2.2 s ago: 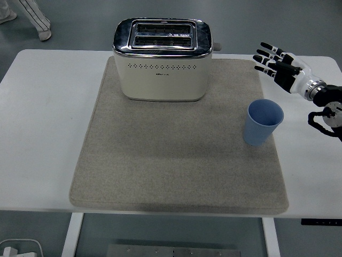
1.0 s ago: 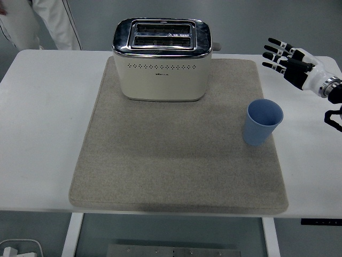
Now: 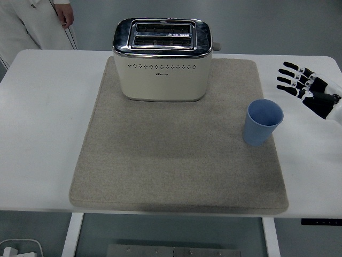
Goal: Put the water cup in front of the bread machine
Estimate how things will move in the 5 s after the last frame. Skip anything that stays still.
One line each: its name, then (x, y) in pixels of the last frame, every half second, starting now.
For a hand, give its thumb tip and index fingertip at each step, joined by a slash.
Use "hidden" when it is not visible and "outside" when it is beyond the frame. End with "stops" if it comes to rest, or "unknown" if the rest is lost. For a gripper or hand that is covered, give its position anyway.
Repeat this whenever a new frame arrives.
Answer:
blue plastic cup: (262, 122) (262, 122) (262, 122) (262, 122) (261, 122) (261, 122) (261, 121) (259, 119) (255, 106) (222, 99) (183, 103)
right hand (black and white robot hand): (286, 89)/(284, 63) (287, 99)/(284, 69) (280, 115)/(275, 82) (272, 122)/(267, 88) (264, 127)/(260, 94) (259, 129)/(256, 95) (255, 127)/(253, 94) (252, 126)/(249, 95) (248, 112)/(244, 82) (214, 106)/(209, 74) (175, 110)/(169, 78)
hand (human hand) on the left: (63, 23)/(64, 28) (71, 26)/(74, 31) (41, 27)/(44, 32) (38, 24)/(40, 29) (40, 20)/(43, 25) (38, 21)/(42, 26) (39, 21)/(42, 26) (39, 21)/(42, 26) (38, 22)/(42, 27) (36, 20)/(42, 26) (32, 15)/(38, 20)

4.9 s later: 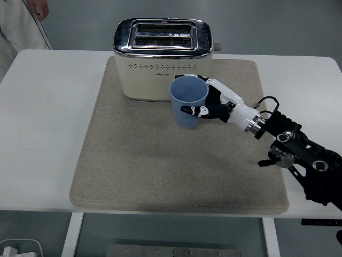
blue plastic cup: (189, 101) (162, 108) (163, 109) (168, 111) (170, 109) (169, 112) (168, 112) (175, 112) (177, 112) (183, 113) (183, 113)
right hand (black and white robot hand): (181, 109)/(175, 77) (153, 117)/(148, 85) (153, 116)/(151, 86) (157, 118)/(158, 88) (159, 118)/(161, 86) (159, 118)/(162, 84) (158, 118)/(162, 84) (168, 118)/(170, 83) (176, 118)/(178, 84) (194, 119)/(195, 86) (203, 120)/(205, 87)
hand (human hand) on the left: (35, 16)/(41, 21) (20, 13)/(29, 18) (29, 6)/(35, 9) outside outside outside outside outside outside outside outside

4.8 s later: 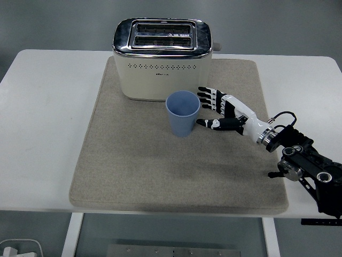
right hand (black and white robot hand): (196, 121)/(198, 88) (211, 119)/(213, 86) (238, 108)/(243, 77) (255, 84)/(265, 60) (263, 72)/(275, 55) (267, 62)/(278, 47) (256, 53)/(267, 39) (245, 53)/(255, 39) stops

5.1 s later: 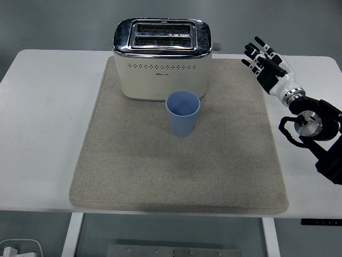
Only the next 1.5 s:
right hand (black and white robot hand): (245, 52)/(255, 37) (238, 55)/(249, 41) (239, 54)/(250, 40) (242, 54)/(252, 40)

